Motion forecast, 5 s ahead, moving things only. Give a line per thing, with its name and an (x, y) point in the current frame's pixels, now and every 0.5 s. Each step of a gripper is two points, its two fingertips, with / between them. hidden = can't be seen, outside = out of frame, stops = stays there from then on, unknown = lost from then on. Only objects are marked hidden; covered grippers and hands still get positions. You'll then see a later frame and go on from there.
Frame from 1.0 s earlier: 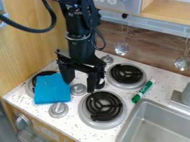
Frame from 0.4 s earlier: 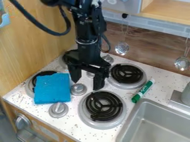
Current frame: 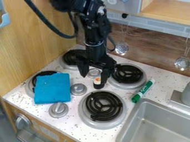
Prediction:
toy sushi roll: (99, 83) (99, 83) (99, 83) (99, 83) (99, 82) (99, 81) (96, 79) (87, 87) (76, 99) (66, 110) (64, 114)
black robot gripper: (84, 77)/(103, 84) (85, 79)/(104, 85) (86, 81)/(104, 87) (88, 83)/(104, 88) (90, 83)/(104, 87) (92, 83)/(104, 86) (89, 82)/(101, 86) (80, 90)/(93, 94) (68, 102)/(81, 107) (57, 113)/(70, 119) (55, 117)/(68, 122)

